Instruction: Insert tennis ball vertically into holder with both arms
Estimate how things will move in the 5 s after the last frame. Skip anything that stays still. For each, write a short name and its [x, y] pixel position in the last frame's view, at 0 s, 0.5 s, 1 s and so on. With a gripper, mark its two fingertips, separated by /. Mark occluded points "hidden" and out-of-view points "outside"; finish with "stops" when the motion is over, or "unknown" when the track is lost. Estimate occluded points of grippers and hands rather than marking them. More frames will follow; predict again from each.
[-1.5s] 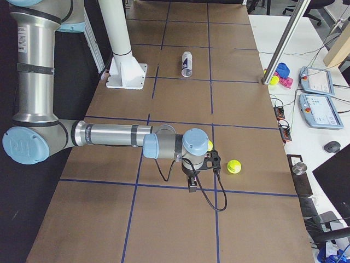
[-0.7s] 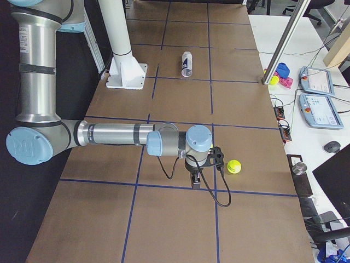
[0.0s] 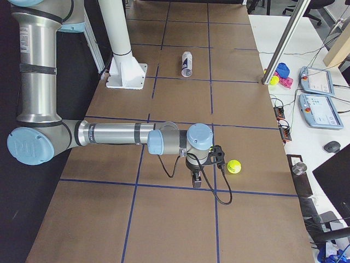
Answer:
robot's left gripper: outside [215, 0]/[207, 4] [216, 16]/[206, 19] [208, 37]/[197, 40] [198, 51]/[186, 54] [196, 59]/[184, 62] [194, 64]/[183, 67] [193, 66]/[182, 68] [193, 68]/[181, 70] stops

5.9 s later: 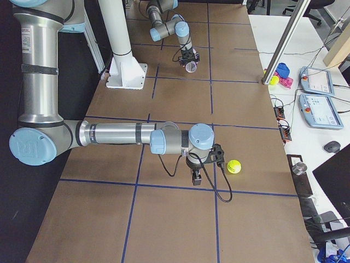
clear tennis ball can: [190, 61] [195, 57] [199, 53] [202, 52] [204, 57] [205, 63] [205, 66] stops
robot's left gripper: [196, 66]/[187, 68] [204, 55]/[194, 59] [211, 48]/[200, 52] [212, 45]/[202, 48] [216, 49]/[207, 52] [214, 55]/[204, 58] [213, 57]/[204, 60] stops
robot's right gripper: [191, 162]/[194, 181] [191, 162]/[194, 181] [191, 162]/[194, 181] [191, 162]/[194, 181] [191, 162]/[194, 181] [191, 162]/[194, 181] [191, 162]/[194, 181] [194, 159]/[197, 178] [203, 145]/[209, 161] [212, 132]/[219, 146] [210, 135]/[217, 148]

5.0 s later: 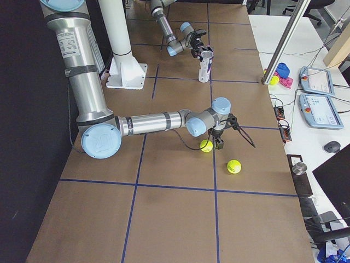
yellow tennis ball: [206, 146] [206, 146] [207, 146] [209, 138] [211, 110] [212, 75] [211, 62] [209, 50] [208, 53] [206, 64] [204, 76]
robot's right gripper: [210, 135]/[216, 148] [205, 137]/[211, 150] [203, 142]/[210, 153] [206, 137]/[211, 146] [212, 109]/[215, 118] [211, 74]/[212, 82] [208, 50]/[208, 57] [210, 44]/[209, 50] [209, 47]/[208, 53] stops

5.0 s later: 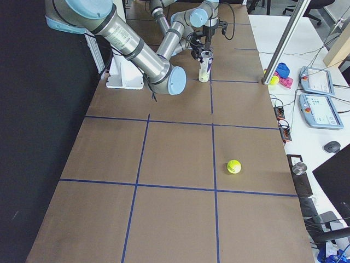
yellow tennis ball: [234, 167] [234, 167] [234, 167] [234, 167] [234, 167] [234, 167] [236, 161] [239, 151] [242, 142] [232, 107] [218, 72]
robot's right gripper: [208, 46]/[207, 55] [215, 58]/[216, 68] [227, 86]/[233, 97] [234, 126]/[243, 138] [228, 150]/[239, 163] [228, 159]/[239, 172] [226, 162]/[237, 174] [228, 164]/[236, 171] [235, 141]/[242, 150] [229, 105]/[233, 114] [214, 71]/[215, 79]

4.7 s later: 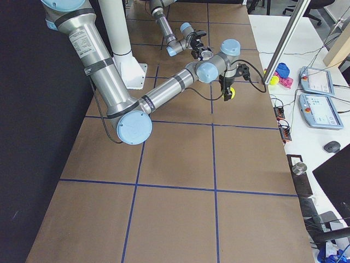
yellow tennis ball: [229, 93] [212, 59] [209, 52] [206, 45] [205, 60] [204, 70] stops
robot's left gripper: [213, 59]/[203, 62] [213, 60]/[203, 62] [213, 60]/[203, 62] [213, 59]/[203, 62] [213, 59]/[203, 62] [213, 59]/[203, 62] [214, 54]/[203, 57] [219, 46]/[209, 50] [230, 37]/[220, 41] [238, 22]/[228, 28] [240, 12]/[233, 18]
robot's right gripper: [222, 91]/[225, 99] [209, 60]/[209, 67] [205, 46]/[204, 53] [203, 45]/[203, 51] [203, 44]/[203, 52] [204, 43]/[204, 52] [212, 52]/[214, 62] [223, 74]/[227, 85] [228, 102]/[236, 115] [220, 133]/[230, 148] [197, 165]/[205, 184]

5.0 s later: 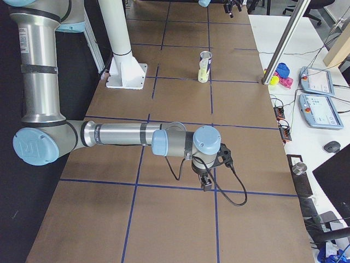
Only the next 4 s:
robot's left gripper: [240, 12]/[233, 18] [233, 4]/[229, 8] outside/[218, 5] outside outside stops

